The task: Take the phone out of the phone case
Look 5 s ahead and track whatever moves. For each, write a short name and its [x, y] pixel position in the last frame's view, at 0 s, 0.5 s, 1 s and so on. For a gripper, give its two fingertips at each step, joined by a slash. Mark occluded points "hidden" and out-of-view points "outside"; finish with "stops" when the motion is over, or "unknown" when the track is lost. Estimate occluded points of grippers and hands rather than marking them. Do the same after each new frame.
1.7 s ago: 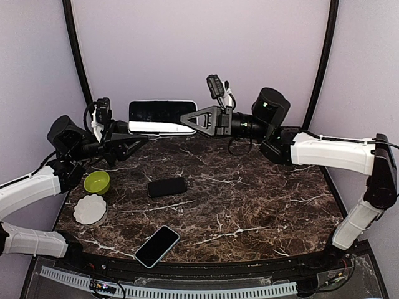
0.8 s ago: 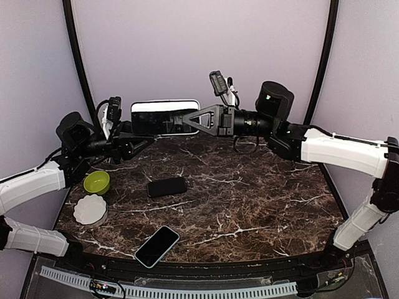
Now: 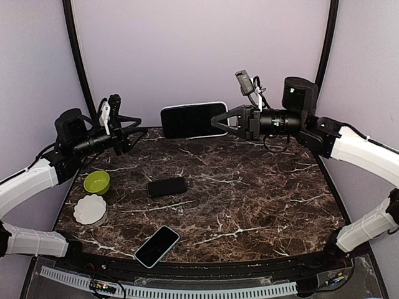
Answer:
black phone: [194, 121] [195, 148] [195, 164] [191, 162] [189, 167] [189, 165] [188, 166] [185, 169] [180, 170] [178, 173] [177, 180]
lavender phone case: [194, 120] [195, 147] [195, 162] [191, 160] [189, 164] [189, 162] [188, 163] [185, 166] [180, 166] [179, 169] [177, 177]
robot's left gripper: [141, 121]/[147, 130] [146, 144]/[145, 161] [157, 167]/[156, 177] [158, 170]/[157, 179] [159, 167]/[158, 177] [158, 168]/[157, 176] [157, 169]/[156, 176] [157, 170]/[156, 177] [159, 169]/[159, 177] [160, 170]/[160, 175] [161, 172]/[161, 177]
robot's right gripper: [211, 122]/[212, 121] [219, 154]/[219, 151] [212, 169]/[212, 165] [209, 163]/[209, 160] [207, 167]/[207, 164] [207, 165]/[207, 162] [206, 166]/[206, 162] [204, 170]/[204, 166] [197, 170]/[197, 167] [194, 171]/[194, 168] [195, 192]/[196, 158]

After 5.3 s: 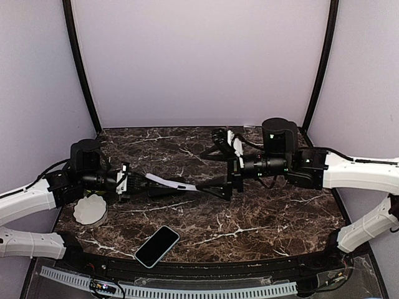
black phone: [175, 186] [175, 186] [178, 189] [178, 190] [177, 189] [177, 189] [177, 190] [177, 193] [178, 194] [178, 192] [179, 188]
lavender phone case: [174, 184] [175, 187] [178, 189] [177, 189] [176, 188] [176, 187] [176, 188] [183, 195] [200, 202] [208, 198] [208, 198]
robot's right gripper: [197, 187]/[201, 157] [176, 178]/[184, 151] [162, 192]/[171, 168] [164, 188]/[171, 170] [165, 185]/[171, 172] [166, 184]/[172, 172] [166, 185]/[171, 174] [167, 185]/[172, 175] [175, 185]/[180, 176] [204, 173]/[211, 164] [224, 198]/[228, 179]

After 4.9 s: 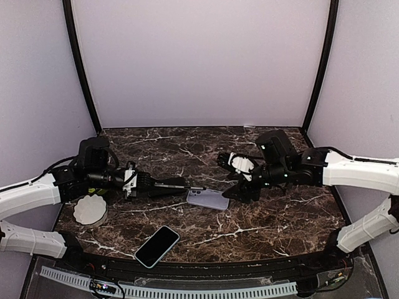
black phone: [180, 187] [176, 194] [176, 196] [175, 199] [175, 201] [183, 196] [223, 171] [253, 166] [261, 165] stops
robot's left gripper: [162, 183]/[162, 187] [160, 189]/[160, 193] [163, 195]/[162, 199] [163, 197]/[163, 201] [164, 195]/[163, 199] [164, 188]/[162, 202] [165, 187]/[163, 205] [165, 179]/[165, 197] [164, 177]/[165, 195] [163, 176]/[165, 194] [150, 145]/[158, 162]
robot's right gripper: [224, 194]/[229, 178] [212, 201]/[211, 173] [200, 216]/[198, 200] [194, 219]/[190, 206] [187, 214]/[187, 204] [188, 213]/[190, 201] [222, 180]/[234, 173] [253, 172]/[268, 171] [258, 166]/[273, 166] [256, 167]/[276, 167] [235, 159]/[252, 150]

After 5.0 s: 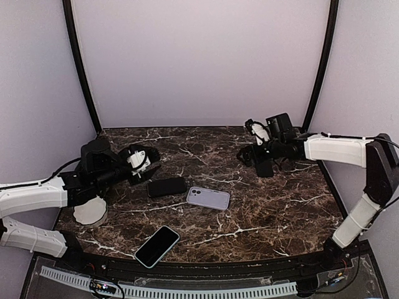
phone in light blue case: [157, 247] [157, 247] [157, 247] [157, 247] [157, 247] [156, 246] [156, 244] [176, 222] [184, 185] [193, 162] [197, 146]
robot's left gripper: [152, 148]/[159, 165] [124, 123]/[137, 135] [114, 119]/[128, 129] [112, 119]/[127, 129] [113, 120]/[127, 131] [114, 120]/[129, 131] [115, 120]/[129, 131] [117, 121]/[131, 132] [122, 123]/[138, 135] [127, 124]/[147, 140] [147, 125]/[160, 138]
robot's right gripper: [238, 157]/[256, 149] [206, 209]/[202, 184] [184, 240]/[167, 218] [173, 254]/[155, 234] [171, 254]/[152, 234] [168, 254]/[151, 235] [166, 251]/[154, 235] [181, 231]/[176, 212] [182, 194]/[189, 174] [191, 169]/[205, 153] [194, 155]/[210, 140]

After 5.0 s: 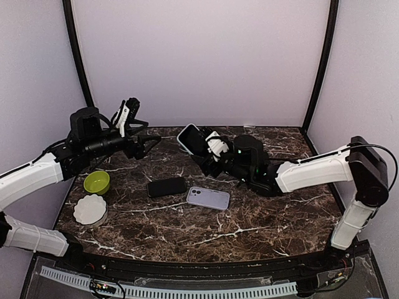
phone in light blue case: [197, 145] [191, 136] [184, 142] [183, 143] [181, 145] [178, 152] [176, 157] [176, 158] [176, 157] stops
robot's left gripper: [147, 125]/[160, 138] [161, 134]/[166, 142] [169, 138]/[171, 140] [170, 138]/[170, 139] [166, 139]/[167, 141] [161, 144]/[162, 146] [158, 152]/[158, 155] [155, 153]/[155, 157] [155, 151]/[155, 155] stops
robot's right gripper: [194, 155]/[210, 140] [187, 148]/[203, 130] [180, 156]/[194, 134] [179, 155]/[194, 134] [185, 154]/[202, 126] [196, 168]/[205, 139] [198, 182]/[202, 152] [194, 176]/[194, 158] [192, 169]/[193, 159] [190, 160]/[190, 155] [190, 162]/[190, 153]

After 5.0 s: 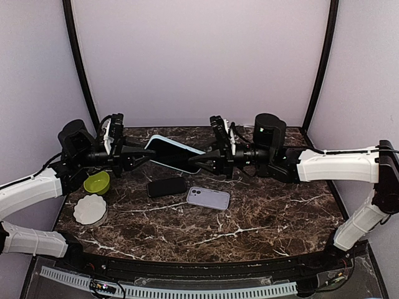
phone in light blue case: [175, 154] [175, 156] [179, 159] [191, 166] [192, 174] [191, 182] [190, 185] stops
robot's left gripper: [155, 149]/[155, 152] [155, 150]/[155, 153] [155, 144]/[153, 164] [155, 154]/[151, 177] [157, 159]/[153, 176] [160, 166]/[156, 182] [164, 178]/[160, 193] [165, 179]/[162, 190] [164, 181]/[163, 188] [166, 184]/[164, 189] [166, 184]/[165, 189]
robot's right gripper: [190, 161]/[190, 153] [190, 160]/[190, 154] [193, 162]/[194, 160] [203, 168]/[204, 166] [203, 175]/[203, 172] [201, 185]/[201, 182] stops

